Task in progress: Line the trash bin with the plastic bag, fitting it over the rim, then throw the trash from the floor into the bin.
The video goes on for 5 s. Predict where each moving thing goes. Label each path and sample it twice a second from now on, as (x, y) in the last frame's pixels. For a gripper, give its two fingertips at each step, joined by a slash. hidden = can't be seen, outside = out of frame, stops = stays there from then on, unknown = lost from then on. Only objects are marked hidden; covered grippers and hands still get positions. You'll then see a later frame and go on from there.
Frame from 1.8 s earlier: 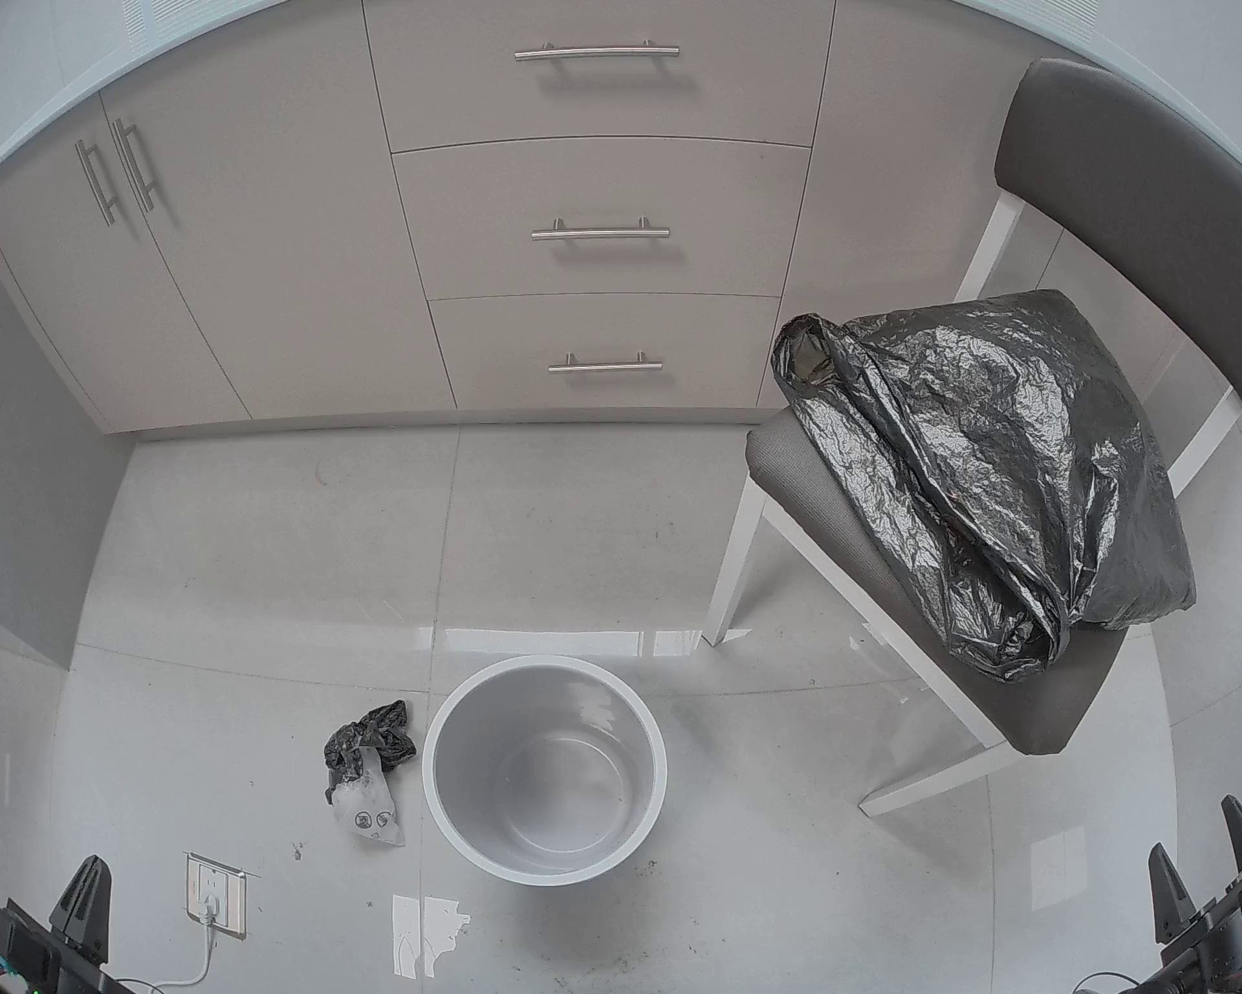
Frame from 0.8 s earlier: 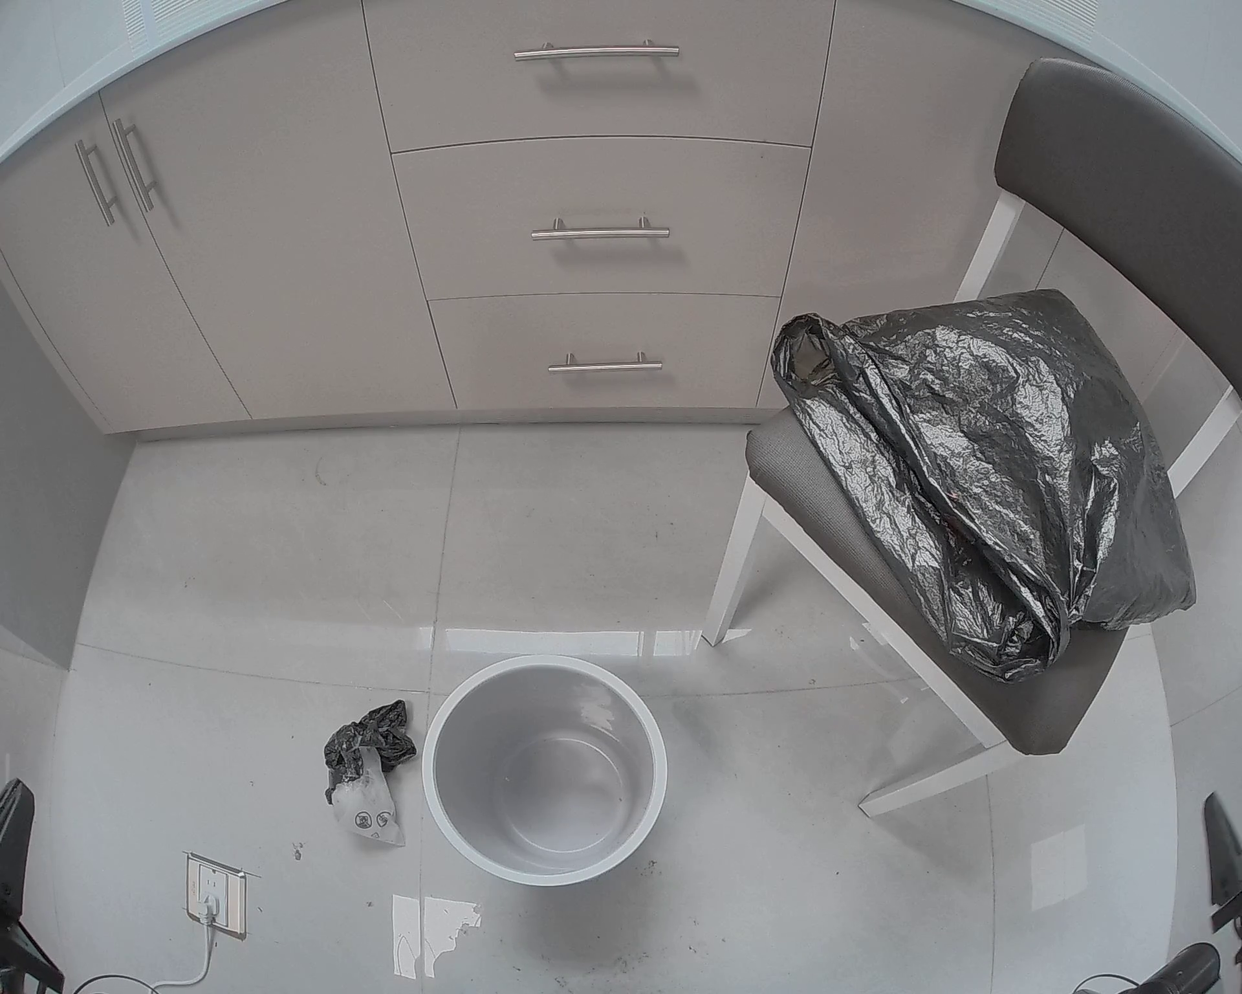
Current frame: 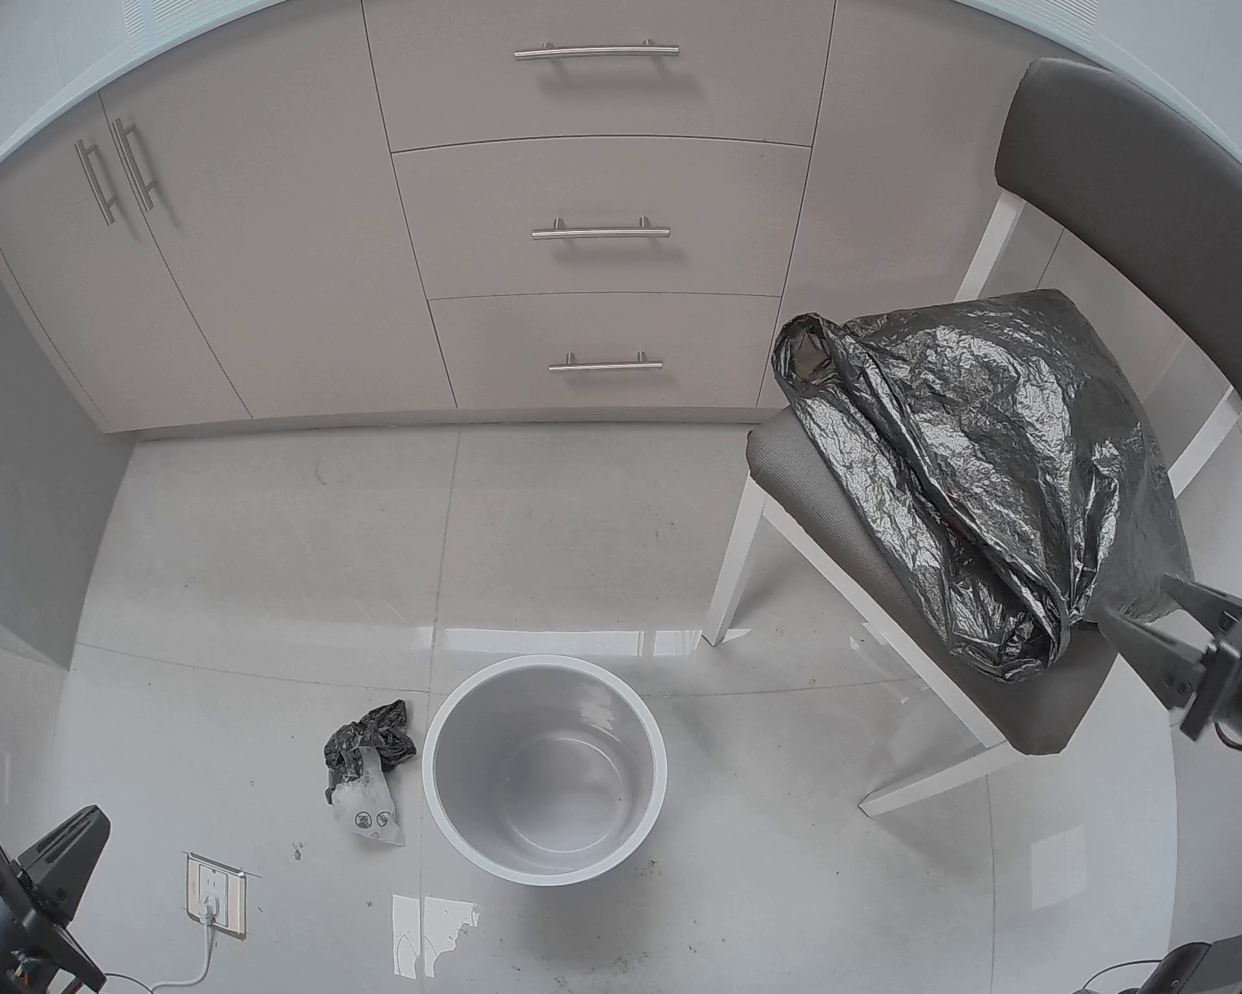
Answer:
black plastic trash bag: (992, 466) (992, 466) (992, 466) (992, 466) (988, 467) (965, 465) (963, 461) (1010, 457) (1030, 469) (1009, 549) (1016, 548)
robot's left gripper: (101, 813)/(103, 815) (132, 821)/(135, 823) (138, 823)/(140, 825) (138, 823)/(140, 825) (133, 824)/(136, 827) (125, 821)/(127, 824) (154, 860)/(156, 864) (224, 768)/(224, 770) (369, 671)/(404, 664) (468, 656)/(495, 564) (554, 693)/(598, 608)
robot's right gripper: (1108, 601)/(1167, 570) (980, 558)/(1074, 552) (996, 582)/(1091, 568) (998, 592)/(1092, 579) (1032, 574)/(1036, 574) (1030, 521)/(1034, 522) (988, 509)/(988, 512) (1090, 426)/(1089, 431) (1140, 349)/(1138, 355) (1148, 412)/(1145, 417) outside/(1241, 320)

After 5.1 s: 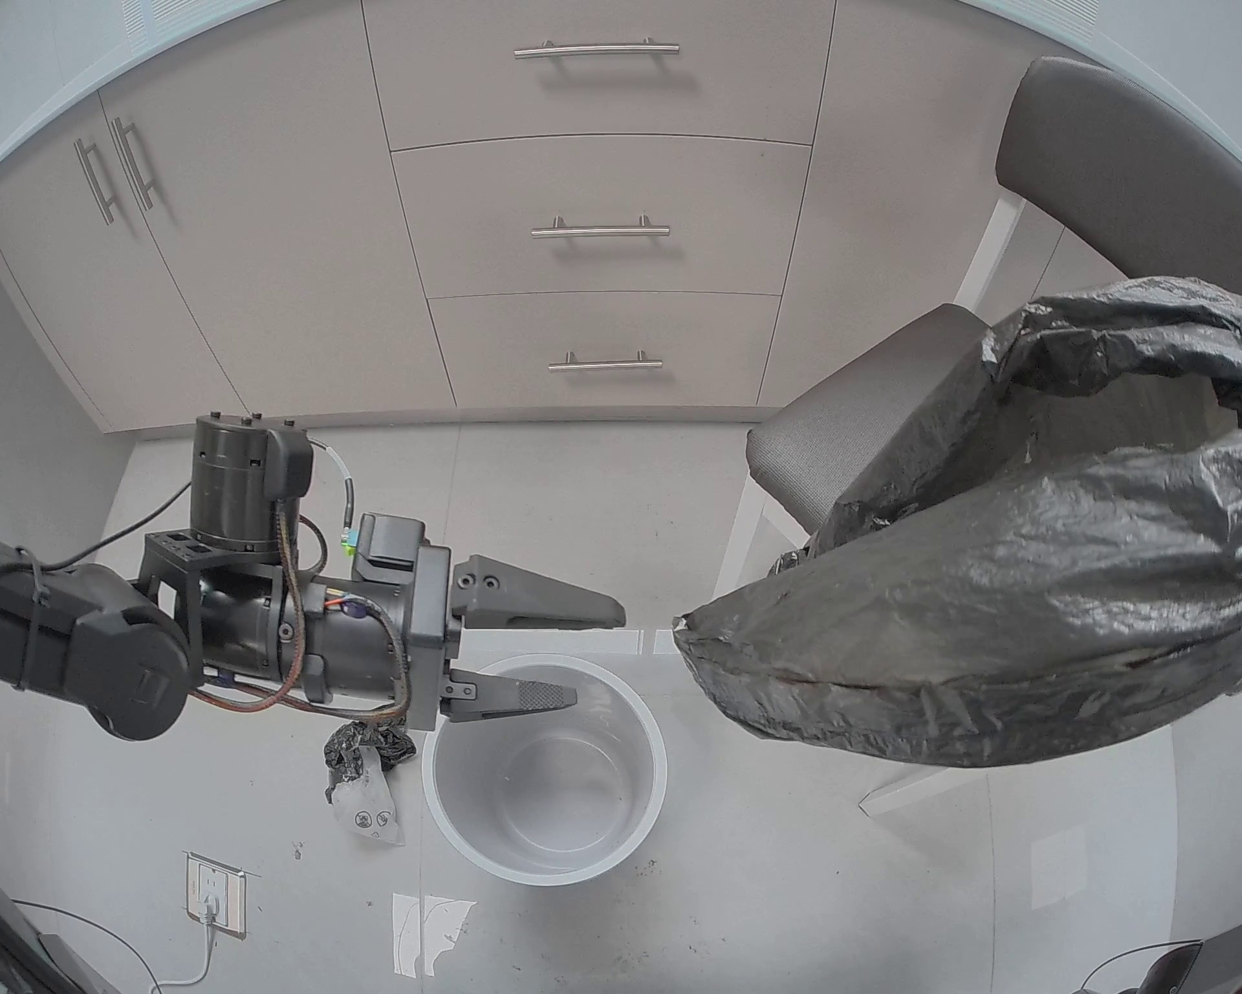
black plastic trash bag: (1017, 547) (1011, 582) (986, 648) (991, 610) (992, 593) (990, 595) (990, 579) (985, 581) (941, 617) (819, 680) (706, 737)
robot's left gripper: (570, 696)/(616, 616) (613, 701)/(665, 627) (656, 702)/(713, 635) (666, 750)/(728, 692) (648, 766)/(709, 722) (693, 750)/(752, 713) (723, 747)/(782, 716) (744, 717)/(767, 705) (727, 719)/(729, 718) (523, 720)/(522, 718) (413, 736)/(412, 733)
robot's right gripper: outside outside outside outside (1207, 313)/(1198, 321) outside/(1235, 319) outside outside (1205, 395)/(1194, 399) (1104, 569)/(1096, 569) (982, 732)/(979, 729)

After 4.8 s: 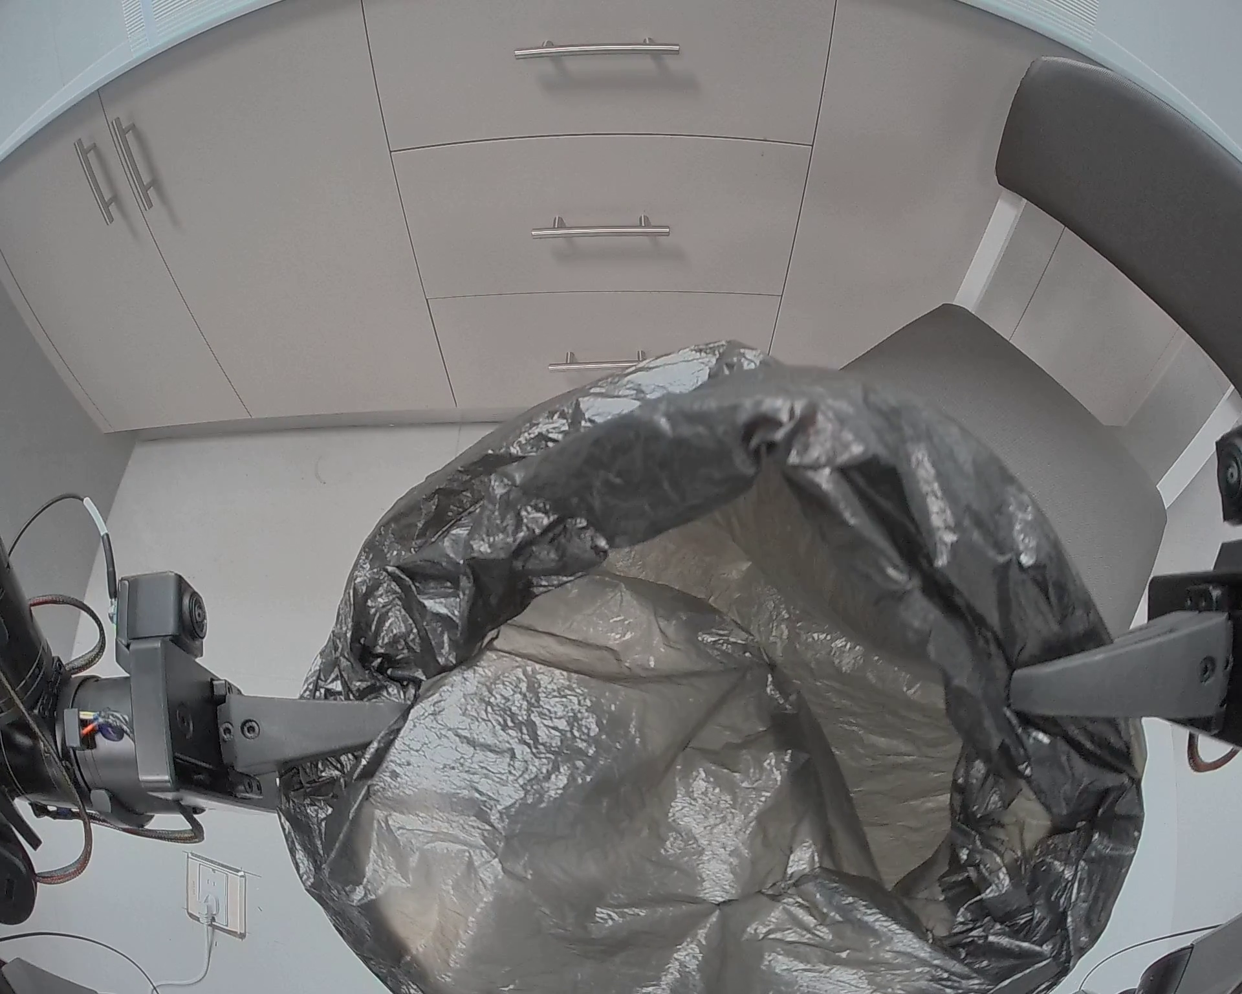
black plastic trash bag: (724, 714) (680, 771) (636, 827) (591, 829) (578, 822) (556, 841) (541, 851) (529, 856) (528, 824) (540, 780) (558, 758)
robot's left gripper: (411, 721)/(409, 719) (439, 792)/(439, 790) (462, 831)/(462, 829) (452, 815)/(453, 813) (449, 767)/(450, 764) (432, 814)/(433, 812) (402, 842)/(403, 840) (395, 847)/(397, 845) (377, 792)/(378, 790) (405, 747)/(407, 746) (438, 746)/(440, 744)
robot's right gripper: (1029, 673)/(1025, 671) (898, 781)/(897, 779) (760, 838)/(762, 835) (641, 827)/(644, 826) (544, 814)/(549, 813) (506, 880)/(511, 878) (455, 931)/(460, 929) (440, 946)/(445, 945) (478, 801)/(482, 801) (517, 709)/(522, 710) (559, 683)/(563, 684)

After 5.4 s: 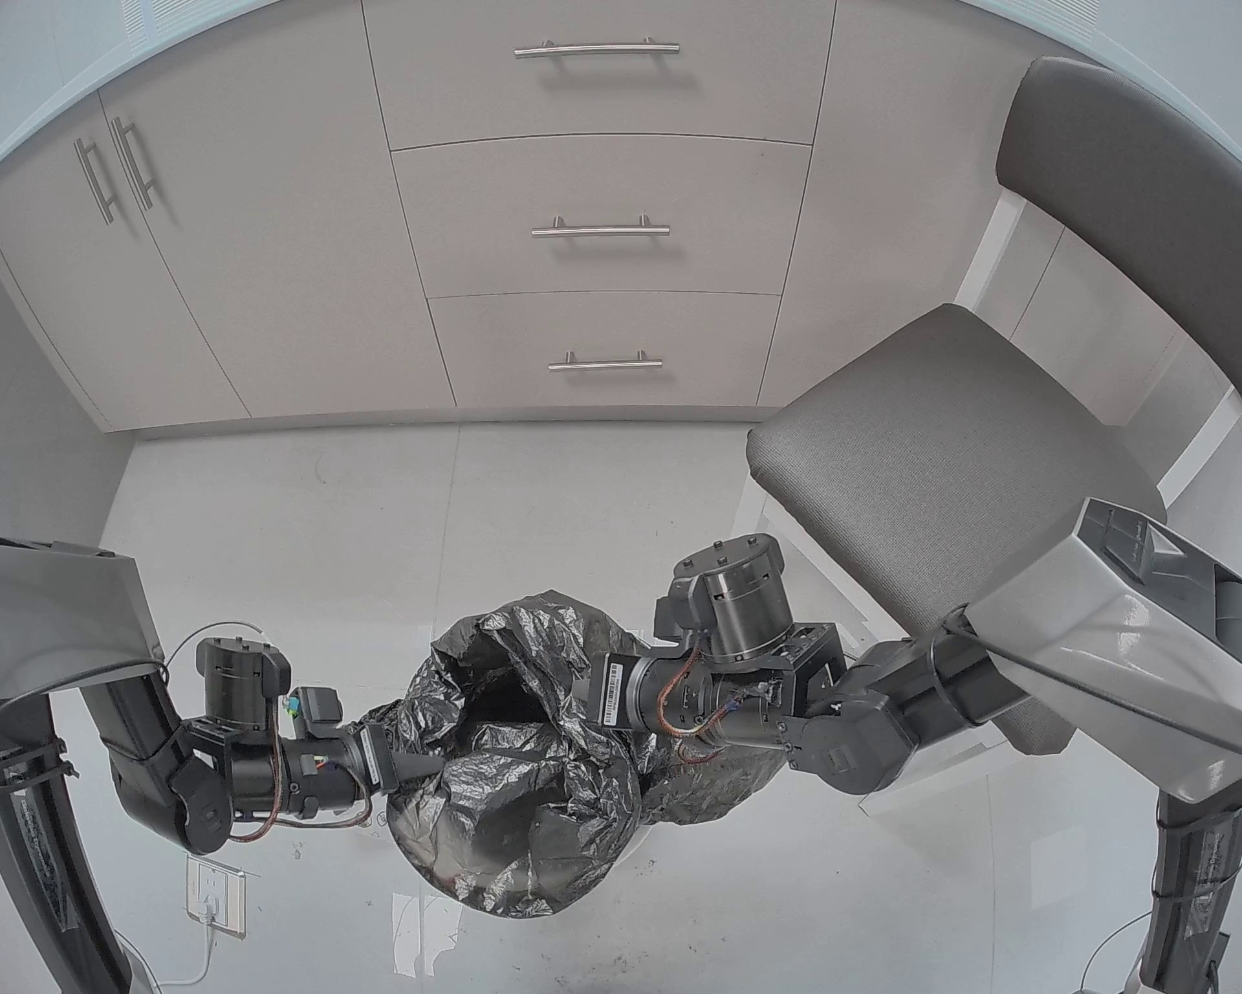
robot's left gripper: (441, 766)/(444, 764) (410, 803)/(413, 802) (398, 810)/(431, 800) (340, 811)/(414, 820) (355, 763)/(433, 771) (344, 739)/(427, 743) (319, 727)/(407, 729) (303, 738)/(388, 738) (310, 742)/(393, 744) (300, 743)/(387, 746) (338, 755)/(434, 781)
robot's right gripper: (573, 680)/(577, 680) (591, 659)/(595, 659) (593, 661)/(597, 661) (593, 663)/(597, 663) (591, 668)/(595, 669) (590, 666)/(594, 666) (589, 665)/(593, 665) (583, 674)/(588, 675) stops

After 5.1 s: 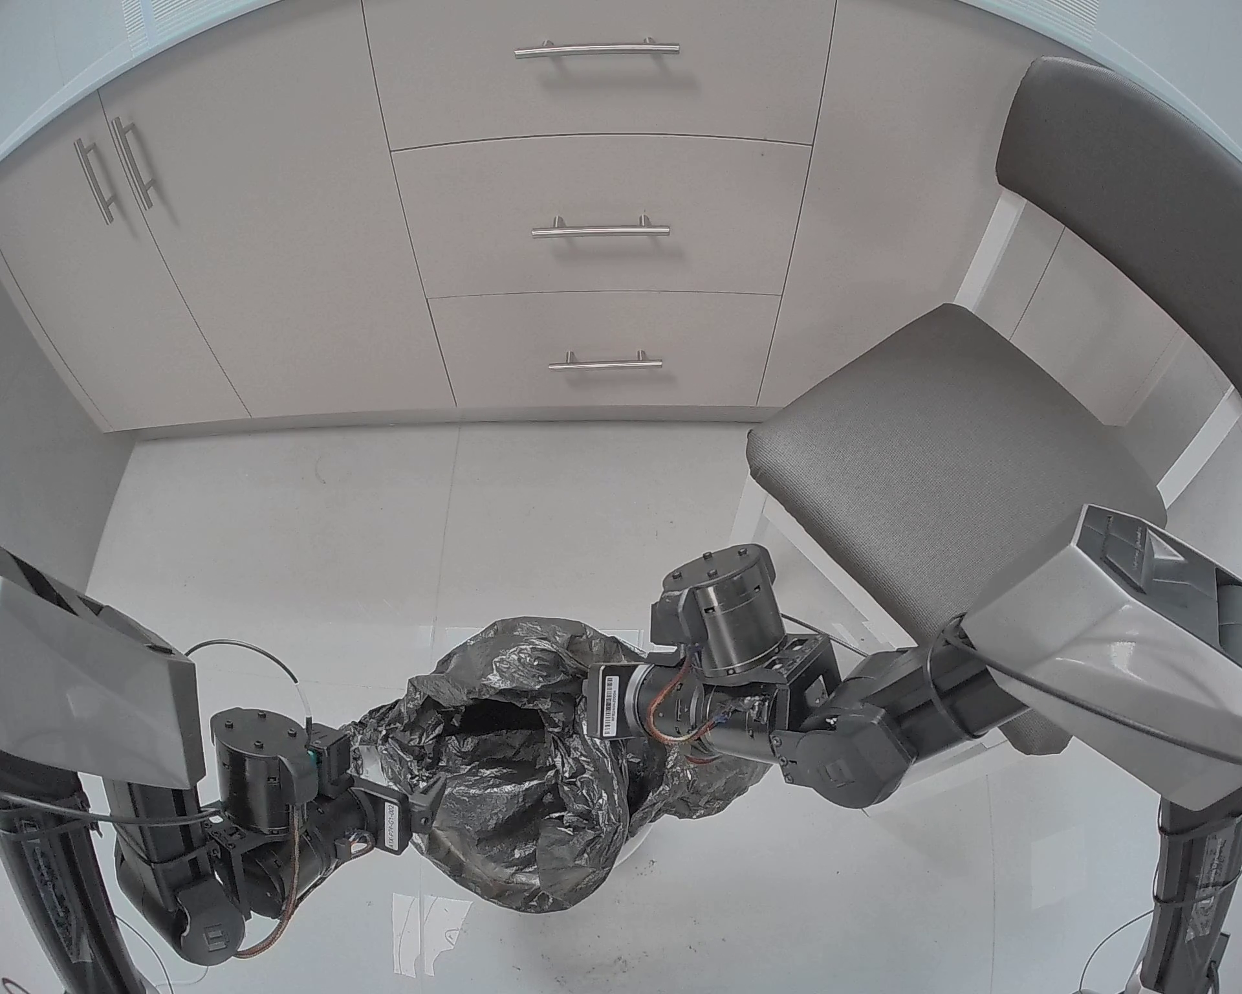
robot's left gripper: (341, 747)/(439, 779) (385, 633)/(482, 677) (409, 636)/(503, 681) (417, 628)/(515, 671) (456, 636)/(490, 651) (472, 643)/(476, 645) (467, 640)/(471, 642) (462, 637)/(466, 639) stops
robot's right gripper: (585, 677)/(590, 677) (592, 661)/(596, 661) (576, 672)/(580, 672) (575, 679)/(580, 678) (575, 681)/(580, 681) (575, 682)/(579, 682) (656, 685)/(660, 685) (668, 710)/(776, 686) (684, 770)/(782, 711) (699, 818)/(777, 740) (696, 820)/(770, 747)

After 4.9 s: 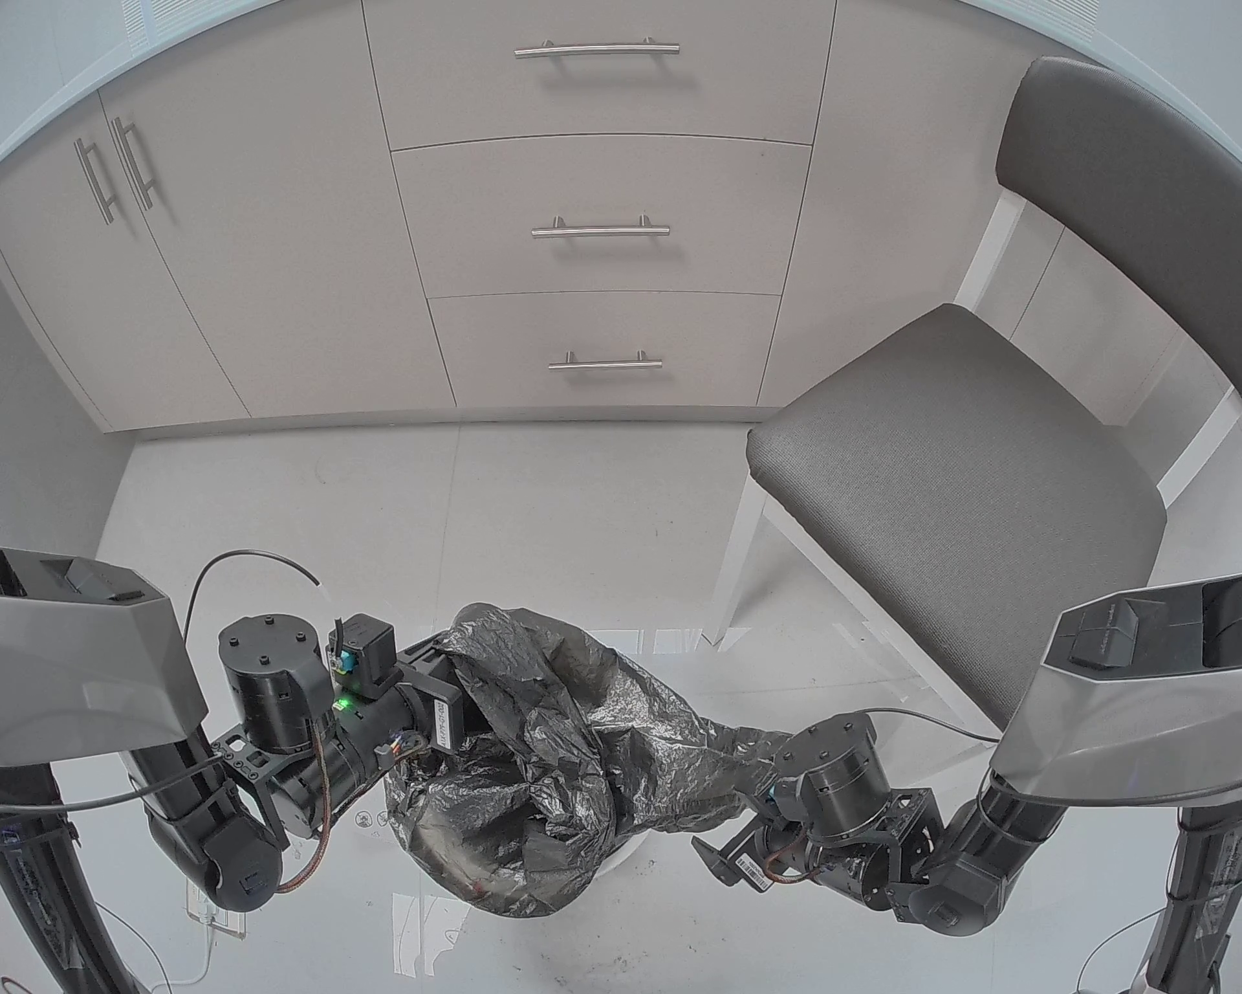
black plastic trash bag: (555, 757) (542, 758) (529, 759) (517, 759) (512, 761) (506, 762) stops
robot's right gripper: (698, 829)/(774, 752) (712, 768)/(715, 765) (655, 759)/(659, 756) (606, 757)/(609, 753) (577, 762)/(580, 759) (579, 776)/(582, 773) (579, 777)/(582, 774) (540, 813)/(613, 744) (552, 799)/(632, 729) (570, 758)/(656, 692) (563, 719)/(652, 664)

